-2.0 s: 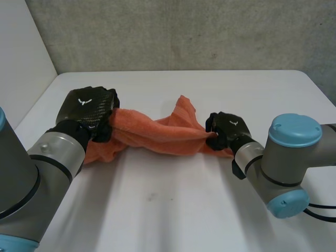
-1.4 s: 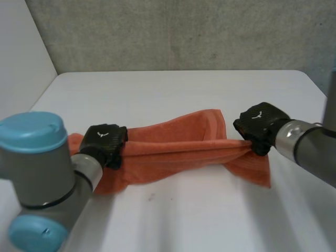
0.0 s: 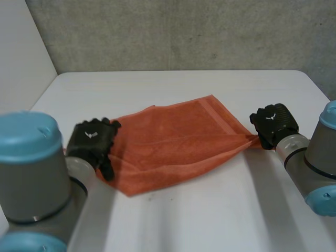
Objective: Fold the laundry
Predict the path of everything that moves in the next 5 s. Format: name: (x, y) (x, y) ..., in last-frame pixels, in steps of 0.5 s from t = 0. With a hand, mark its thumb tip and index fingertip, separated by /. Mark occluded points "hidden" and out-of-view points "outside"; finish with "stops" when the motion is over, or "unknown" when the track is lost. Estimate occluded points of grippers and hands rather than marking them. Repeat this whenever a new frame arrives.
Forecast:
orange towel: (168, 144) (169, 144) (164, 122) (187, 145) (168, 52) (165, 126) (176, 121) (176, 124) (177, 139) (186, 150) (185, 142)
left robot hand: (110, 178)/(119, 125) (82, 177)/(92, 146) (52, 101)/(58, 92) (65, 118)/(69, 106) outside (71, 125)/(75, 112) (70, 128)/(73, 115) (67, 128)/(70, 115) (60, 173)/(66, 163) (69, 144)/(75, 132) (85, 119)/(92, 87)
right robot hand: (261, 141)/(255, 129) (260, 145)/(254, 132) (286, 102)/(279, 88) (282, 111)/(274, 100) outside (248, 150)/(241, 135) (267, 153)/(268, 142) (268, 164)/(269, 154) (305, 171)/(297, 162) (300, 146)/(289, 134) (287, 119)/(277, 87)

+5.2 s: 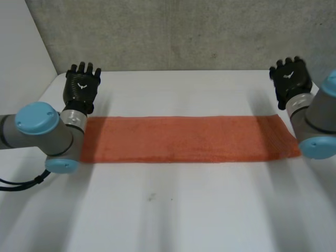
orange towel: (184, 139) (184, 139) (190, 140) (198, 140) (210, 144) (190, 145) (190, 144) (181, 143) (163, 145) stops
left robot hand: (91, 109)/(99, 69) (93, 135)/(98, 82) (95, 162)/(98, 110) (95, 167)/(98, 115) (94, 167)/(97, 115) (110, 161)/(115, 109) (141, 152)/(151, 101) (125, 164)/(134, 115) (125, 158)/(130, 108) (146, 147)/(150, 97) (136, 129)/(139, 75)
right robot hand: (281, 108)/(272, 68) (292, 146)/(279, 107) (302, 153)/(295, 128) (319, 142)/(318, 131) outside (180, 152)/(168, 130) (243, 160)/(233, 124) (220, 148)/(211, 132) (160, 164)/(144, 133) (186, 138)/(178, 96) (193, 116)/(186, 71)

